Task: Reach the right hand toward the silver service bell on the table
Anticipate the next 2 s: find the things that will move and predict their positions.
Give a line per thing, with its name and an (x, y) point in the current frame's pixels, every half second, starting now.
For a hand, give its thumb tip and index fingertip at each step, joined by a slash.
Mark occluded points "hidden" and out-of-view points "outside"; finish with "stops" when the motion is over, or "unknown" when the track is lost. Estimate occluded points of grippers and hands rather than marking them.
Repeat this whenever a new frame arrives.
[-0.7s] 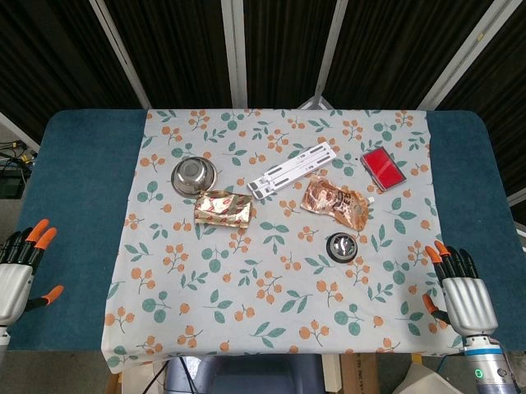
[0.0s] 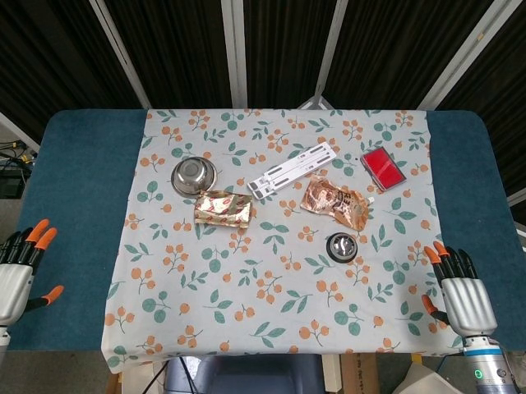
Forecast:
right robot hand: (424, 296)/(427, 248) (411, 296)/(412, 248) (381, 279)/(376, 240) (360, 272)/(352, 240) (350, 277)/(342, 249)

